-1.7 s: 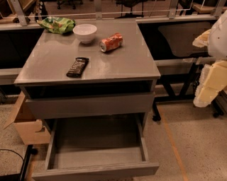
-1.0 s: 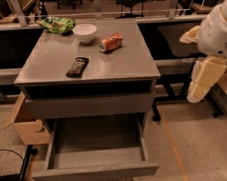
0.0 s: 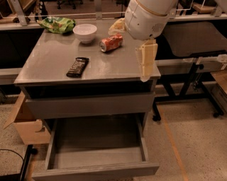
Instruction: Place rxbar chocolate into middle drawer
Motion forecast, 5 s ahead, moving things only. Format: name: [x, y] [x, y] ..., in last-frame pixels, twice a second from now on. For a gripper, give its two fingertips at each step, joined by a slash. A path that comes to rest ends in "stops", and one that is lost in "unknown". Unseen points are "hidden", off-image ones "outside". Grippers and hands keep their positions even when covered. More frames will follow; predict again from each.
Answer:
robot gripper with yellow fingers: [109, 33]/[144, 80] [103, 29]/[142, 73] [84, 22]/[130, 58] [63, 20]/[113, 44] [55, 32]/[103, 48] [51, 43]/[97, 55] [49, 49]/[93, 61] [47, 53]/[89, 66] [49, 57]/[87, 69] [55, 62]/[85, 72] [66, 67]/[84, 71]

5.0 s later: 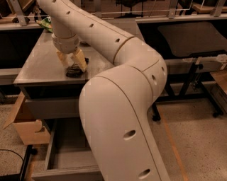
black chocolate rxbar: [77, 68] [75, 63] [73, 59] [87, 60] [98, 67] [105, 74] [106, 78] [107, 85] [109, 97] [111, 112] [110, 122]
robot gripper with yellow fingers: [66, 67]/[84, 71] [66, 63]/[81, 68] [65, 60]/[78, 65] [79, 60]/[92, 67] [90, 66]/[103, 73] [97, 73]/[110, 80] [98, 78]/[111, 85] [99, 85]/[112, 92] [102, 97]/[114, 104] [104, 112]/[115, 118] [102, 121]/[112, 128]

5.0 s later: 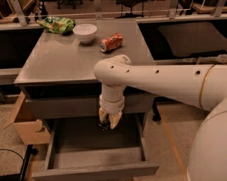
black chocolate rxbar: [110, 122] [110, 123] [111, 129] [113, 137] [113, 141] [111, 142] [108, 143] [103, 145] [101, 145] [99, 145] [101, 147]
robot gripper with yellow fingers: [102, 121]/[112, 128] [102, 122]/[112, 129] [105, 128]/[114, 136] [107, 136]/[116, 144] [108, 139]/[116, 147] [106, 140]/[114, 149] [104, 141]/[112, 150] [99, 143]/[107, 151] [96, 143]/[105, 151] [95, 143]/[103, 151] [96, 146]/[105, 153]

